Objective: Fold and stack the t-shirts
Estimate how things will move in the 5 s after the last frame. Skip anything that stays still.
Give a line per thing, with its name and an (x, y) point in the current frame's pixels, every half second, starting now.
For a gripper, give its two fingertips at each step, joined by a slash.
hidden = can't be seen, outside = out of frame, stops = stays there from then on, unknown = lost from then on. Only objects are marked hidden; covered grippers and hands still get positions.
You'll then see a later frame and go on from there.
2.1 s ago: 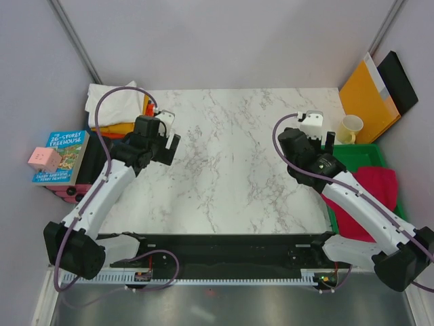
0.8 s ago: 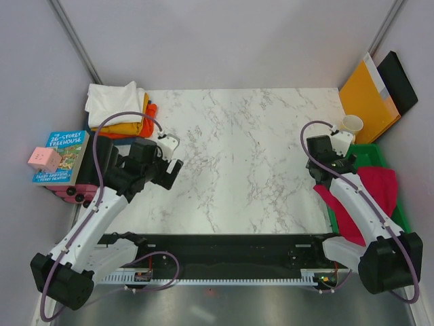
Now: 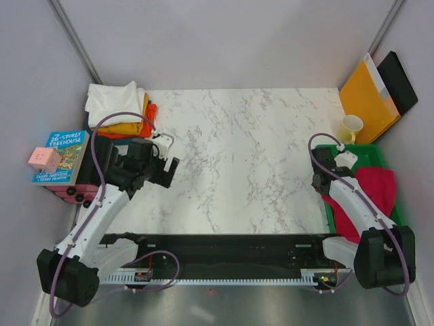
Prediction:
red t-shirt: (361, 201) (349, 202) (315, 172) (245, 164) (235, 171) stops
green plastic tray: (360, 192) (359, 195) (355, 194) (350, 192) (350, 192) (350, 192) (350, 192) (357, 194) (366, 196) stops
robot's left gripper: (151, 166)/(172, 176) (153, 165)/(174, 175) (154, 163)/(175, 172) (152, 162)/(174, 171) (152, 162)/(174, 171) (160, 163)/(180, 172) (161, 163)/(181, 172) (162, 163)/(182, 172) (162, 164)/(181, 173) (169, 167)/(187, 176) (169, 167)/(187, 175)
robot's right gripper: (322, 187)/(329, 192) (329, 164)/(329, 164) (295, 133)/(295, 133) (233, 126)/(233, 126) (212, 152)/(233, 147) (278, 167)/(278, 167) (302, 183)/(302, 183) (321, 183)/(321, 183) (316, 173)/(326, 182) (287, 162)/(305, 169) (287, 179)/(298, 183)

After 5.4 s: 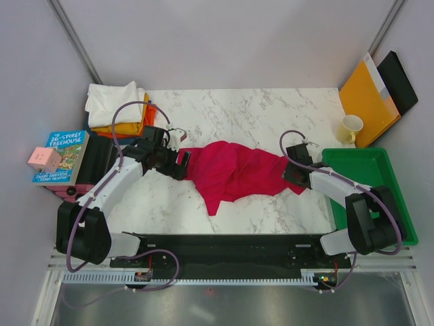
red t-shirt: (237, 173) (237, 173) (238, 170) (241, 163) (243, 165) (245, 168) (246, 169) (246, 169) (245, 170) (245, 160) (238, 140)
robot's left gripper: (169, 167)/(187, 175) (169, 167)/(187, 175) (169, 167)/(187, 175) (172, 166)/(190, 173) (180, 169)/(197, 176) (188, 177)/(189, 177) (185, 173)/(189, 175) (180, 174)/(194, 180) (186, 174)/(186, 174) (166, 118)/(166, 118) (124, 121)/(124, 121)
robot's right gripper: (287, 177)/(296, 181) (291, 176)/(296, 178) (290, 168)/(290, 168) (296, 150)/(296, 150) (297, 162)/(297, 162) (298, 163)/(298, 163) (298, 163)/(298, 163) (297, 162)/(297, 162) (297, 162)/(297, 162) (305, 113)/(305, 113) (315, 115)/(315, 115)

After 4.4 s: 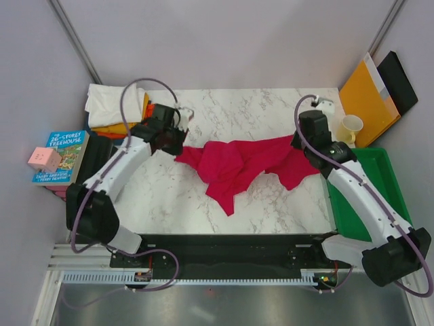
red t-shirt: (247, 165) (240, 145) (233, 111) (228, 134) (220, 140) (217, 169) (219, 159) stops
robot's left gripper: (181, 151)/(181, 151) (129, 117)/(129, 117) (105, 84)/(105, 84) (106, 98)/(106, 98) (85, 92)/(85, 92) (129, 124)/(129, 124) (145, 115)/(145, 115) (135, 106)/(155, 107) (131, 122)/(152, 124) (137, 165)/(156, 169) (144, 184)/(153, 186)
robot's right gripper: (299, 136)/(299, 136) (317, 109)/(317, 109) (346, 83)/(346, 83) (342, 97)/(342, 97) (369, 80)/(369, 80) (309, 113)/(309, 113) (298, 111)/(298, 111) (286, 105)/(301, 110) (278, 114)/(296, 119) (272, 158)/(289, 163) (270, 164)/(287, 168)

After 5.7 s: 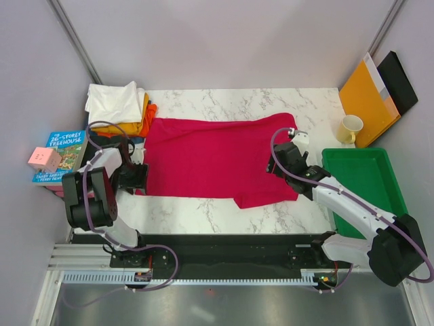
red t-shirt: (221, 160) (221, 160) (221, 159) (221, 159) (220, 158) (218, 157) (213, 155) (207, 154) stops
robot's left gripper: (133, 193)/(146, 193) (140, 194)/(140, 194) (142, 183)/(142, 183) (144, 180)/(144, 180) stops
robot's right gripper: (271, 164)/(288, 168) (271, 164)/(288, 168) (280, 189)/(296, 194) (278, 197)/(293, 203) (278, 191)/(286, 194) (277, 185)/(277, 185) (263, 164)/(263, 164) (241, 151)/(241, 151) (254, 149)/(268, 151) (260, 161)/(267, 162) (257, 163)/(263, 164)

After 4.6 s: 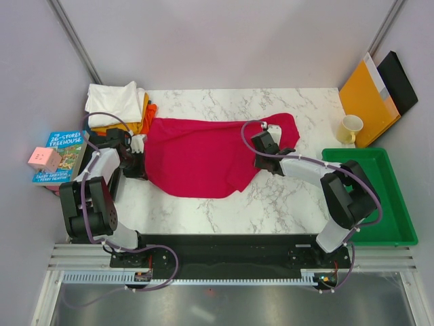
red t-shirt: (208, 153) (208, 153) (209, 151) (230, 137) (243, 134) (236, 152) (231, 169) (227, 174) (225, 170) (223, 161) (240, 120)
robot's left gripper: (146, 178)/(146, 178) (147, 178)/(147, 178) (147, 178)/(147, 178) (137, 144)/(137, 144) (111, 121)/(111, 121) (79, 111)/(79, 111) (101, 106)/(101, 106) (135, 136)/(135, 136) (142, 130)/(142, 130) (144, 105)/(144, 105) (113, 87)/(113, 87)
robot's right gripper: (260, 162)/(267, 162) (257, 164)/(263, 164) (261, 164)/(261, 164) (303, 103)/(303, 103) (378, 81)/(378, 81) (429, 61)/(429, 61) (380, 55)/(380, 55) (325, 80)/(325, 80) (301, 89)/(301, 89) (297, 72)/(297, 72) (362, 42)/(362, 42)

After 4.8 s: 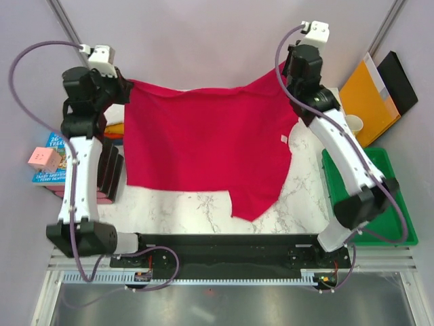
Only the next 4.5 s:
red t-shirt: (212, 139) (255, 122) (237, 176) (237, 184) (233, 173) (225, 162) (225, 164) (225, 164) (224, 166) (224, 168)
robot's left gripper: (132, 83)/(132, 83) (89, 118)/(89, 118) (101, 120)/(101, 120) (151, 149)/(151, 149) (155, 127)/(155, 127) (155, 104)/(155, 104) (158, 109)/(158, 109) (158, 113)/(158, 113) (155, 117)/(155, 117) (154, 118)/(154, 118)
robot's right gripper: (299, 56)/(299, 56) outside (393, 52)/(393, 52) (309, 81)/(309, 81) (290, 84)/(290, 84) (294, 89)/(294, 89) (291, 93)/(291, 93) (295, 91)/(295, 91) (301, 114)/(301, 114) (307, 120)/(307, 120)

